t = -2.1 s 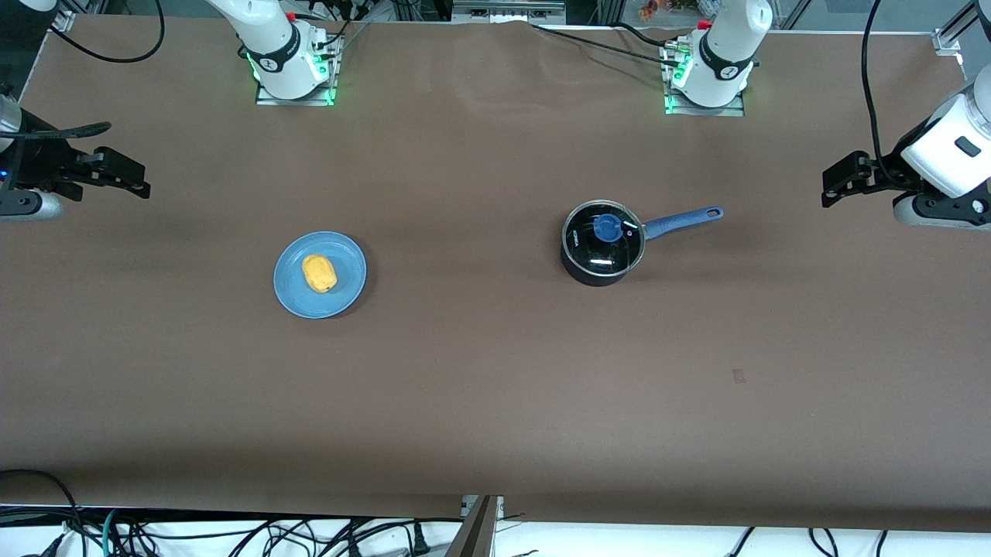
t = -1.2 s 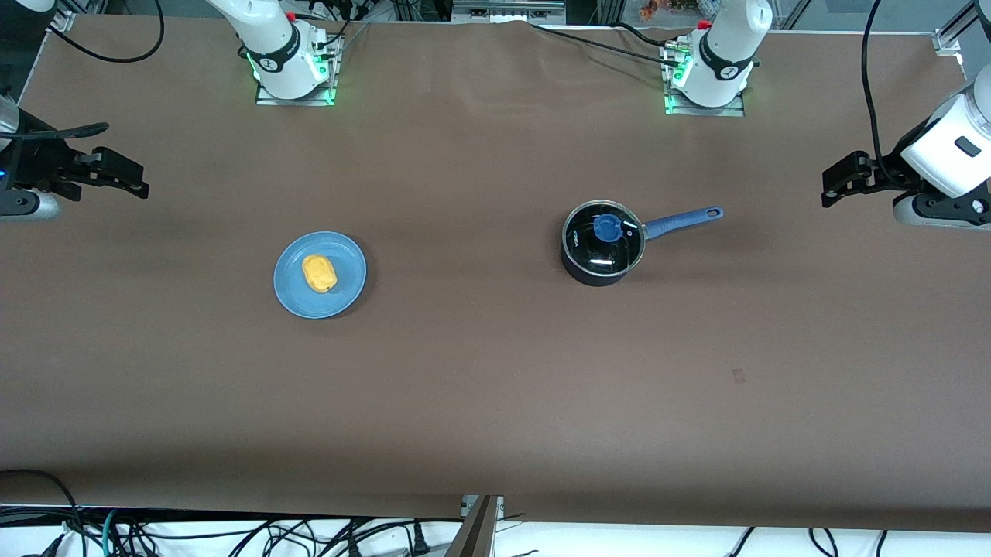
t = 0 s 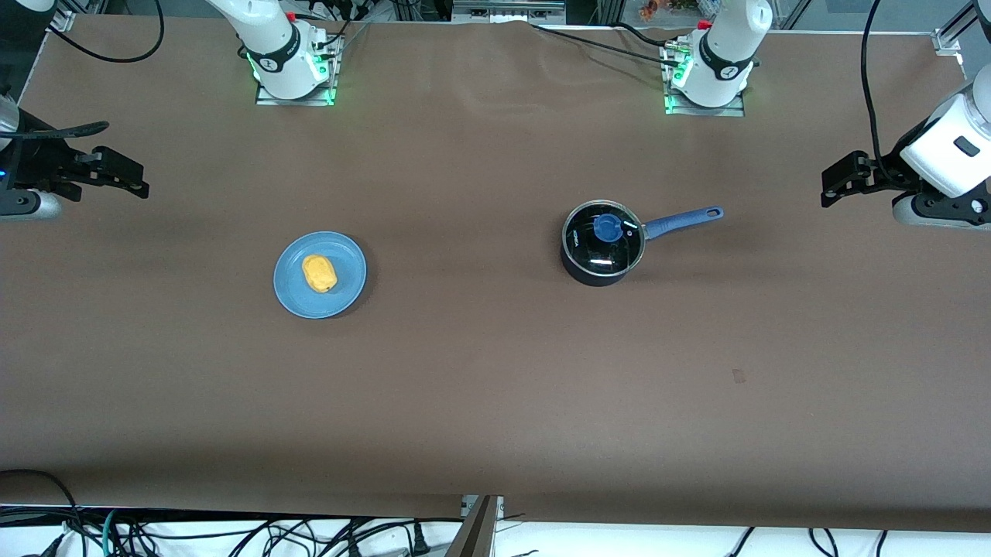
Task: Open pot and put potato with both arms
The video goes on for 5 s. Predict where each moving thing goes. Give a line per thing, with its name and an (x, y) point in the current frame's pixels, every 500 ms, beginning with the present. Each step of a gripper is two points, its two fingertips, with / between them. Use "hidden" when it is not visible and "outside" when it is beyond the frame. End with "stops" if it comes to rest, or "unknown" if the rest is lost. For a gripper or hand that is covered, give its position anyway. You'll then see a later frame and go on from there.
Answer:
robot's left gripper: (826, 200)/(891, 206) (826, 200)/(891, 206) (821, 199)/(886, 206) (803, 196)/(868, 205) (791, 193)/(855, 203) (774, 200)/(836, 211) (766, 196)/(827, 208) (759, 206)/(816, 218) (756, 210)/(812, 220) (740, 198)/(792, 206) (723, 192)/(776, 197)
robot's right gripper: (82, 195)/(144, 192) (83, 195)/(145, 192) (85, 199)/(147, 196) (115, 220)/(175, 215) (162, 236)/(218, 228) (202, 254)/(254, 243) (240, 264)/(287, 254) (262, 271)/(306, 261) (275, 273)/(316, 263) (284, 280)/(324, 270) (288, 284)/(328, 274)

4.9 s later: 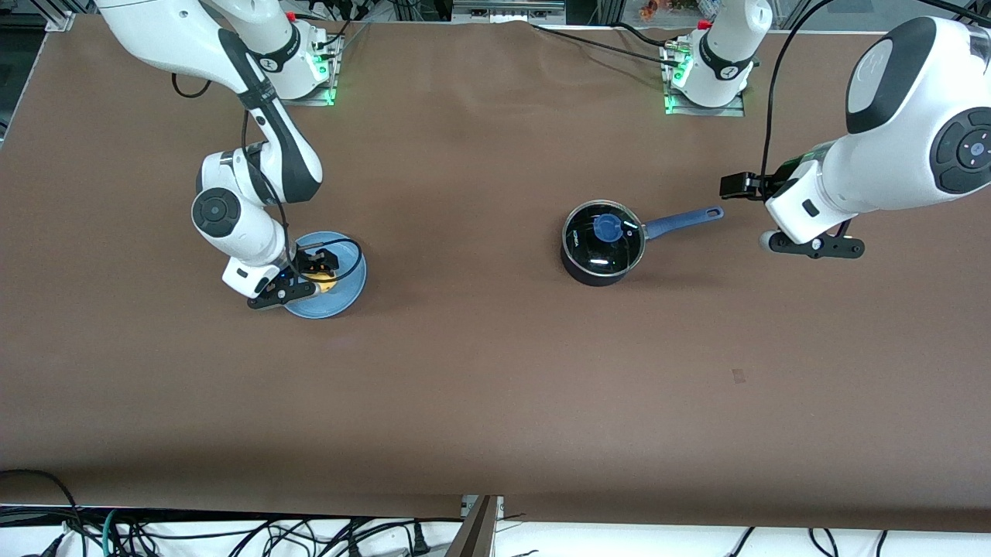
yellow potato: (319, 274) (319, 274) (319, 274) (319, 274) (319, 274) (319, 277) (320, 281) (320, 284) (319, 287) (325, 290) (339, 295)
glass lid with blue knob: (602, 237) (602, 237) (602, 237) (602, 237) (602, 237) (602, 237) (602, 237) (602, 237) (606, 235) (639, 244) (701, 267)
robot's left gripper: (727, 192)/(780, 197) (667, 198)/(717, 200) (614, 213)/(659, 212) (590, 223)/(632, 217) (581, 227)/(622, 219) (585, 233)/(624, 225) (590, 234)/(617, 229) (590, 234)/(616, 229) (596, 227)/(622, 222) (618, 236)/(646, 233) (692, 260)/(720, 263)
robot's right gripper: (288, 284)/(328, 274) (292, 284)/(332, 274) (295, 282)/(334, 272) (300, 282)/(331, 274) (301, 282)/(331, 275) (302, 283)/(330, 276) (305, 288)/(333, 281) (304, 290)/(333, 283) (304, 291)/(332, 283) (303, 294)/(332, 287) (320, 299)/(349, 293)

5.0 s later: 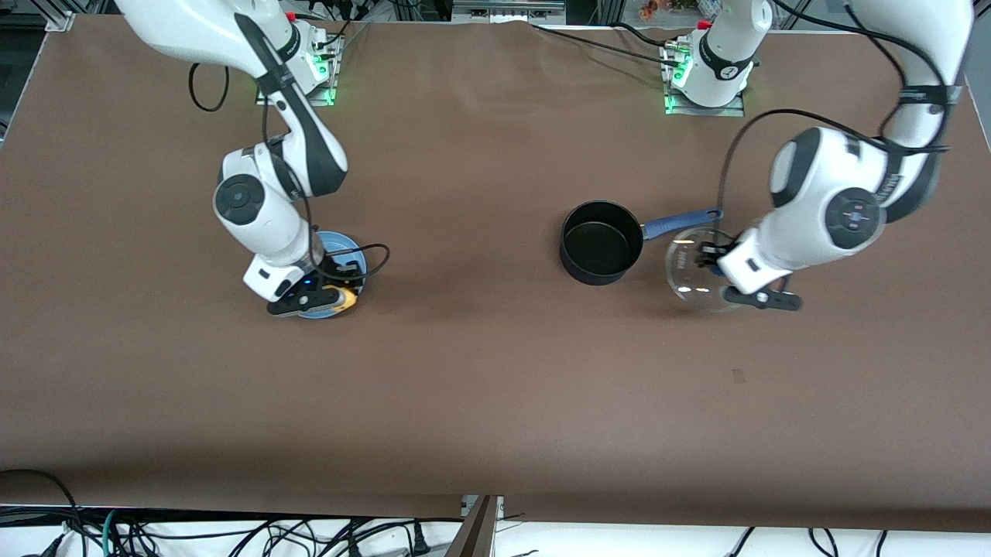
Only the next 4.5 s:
yellow potato: (341, 296) (429, 273) (517, 250) (592, 234) (595, 238) (597, 237) (599, 237) (603, 237) stops
glass lid with blue knob: (706, 269) (728, 283) (749, 297) (766, 308) stops
robot's left gripper: (702, 262)/(731, 266) (775, 283)/(803, 291) (769, 298)/(794, 307) (764, 296)/(801, 309) (774, 300)/(815, 313) (818, 254)/(869, 266) (841, 174)/(902, 184) (826, 151)/(886, 154) (814, 161)/(874, 165) (791, 173)/(850, 181)
robot's right gripper: (325, 298)/(354, 293) (431, 269)/(460, 270) (535, 235)/(563, 242) (582, 233)/(608, 238) (587, 237)/(613, 240) (588, 234)/(614, 238) (588, 232)/(616, 236) (566, 234)/(606, 239) (484, 258)/(531, 257) (346, 276)/(399, 271)

